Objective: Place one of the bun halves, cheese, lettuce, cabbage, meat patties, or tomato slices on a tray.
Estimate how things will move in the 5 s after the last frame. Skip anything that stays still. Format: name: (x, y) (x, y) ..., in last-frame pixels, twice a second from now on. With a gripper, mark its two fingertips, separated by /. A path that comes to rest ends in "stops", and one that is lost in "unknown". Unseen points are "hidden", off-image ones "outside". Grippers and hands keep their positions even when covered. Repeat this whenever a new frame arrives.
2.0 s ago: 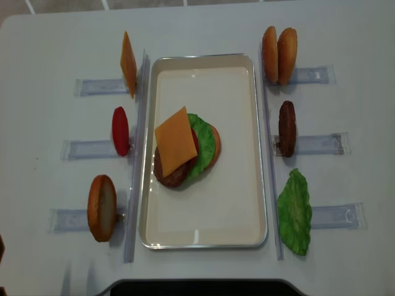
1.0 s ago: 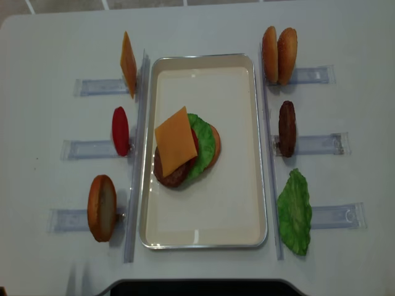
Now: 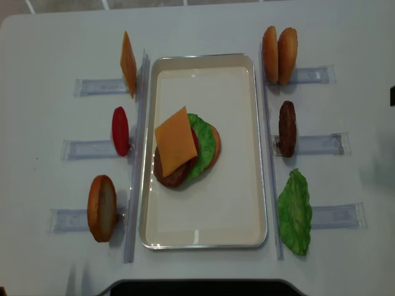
sesame top bun half: (270, 54) (270, 54) (270, 54) (270, 54) (270, 54) (270, 54) (271, 54) (271, 54) (270, 52) (269, 48) (257, 39)
black robot gripper: outside (367, 18)/(394, 16) (358, 19)/(388, 17) (298, 22)/(328, 18) (259, 29)/(288, 24) (255, 45)/(282, 38) (255, 51)/(281, 43) (258, 55)/(280, 47) (261, 53)/(276, 47) (262, 49)/(272, 46) (249, 35)/(259, 34)

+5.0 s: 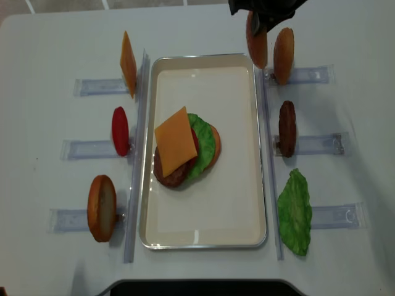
sesame top bun half: (257, 39) (217, 53) (194, 75) (159, 110) (156, 134) (159, 134) (162, 134) (165, 137) (169, 144) (176, 142) (183, 139)
black robot gripper: (249, 35)/(259, 34) (208, 48)/(219, 48) (184, 70)/(194, 71) (150, 106)/(158, 108) (146, 129)/(154, 133) (149, 129)/(157, 132) (152, 129)/(160, 132) (156, 132)/(163, 134) (161, 139)/(168, 142) (173, 133)/(180, 136) (185, 127)/(191, 130)

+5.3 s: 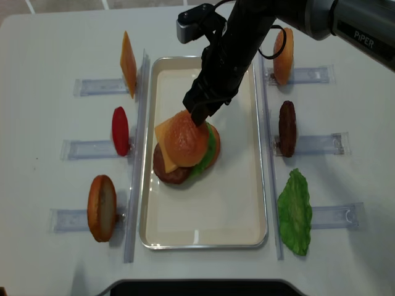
black robot gripper: (192, 123)/(198, 126) (204, 110)/(211, 108) (240, 70)/(257, 59) (269, 31)/(294, 20) outside outside outside outside outside outside outside

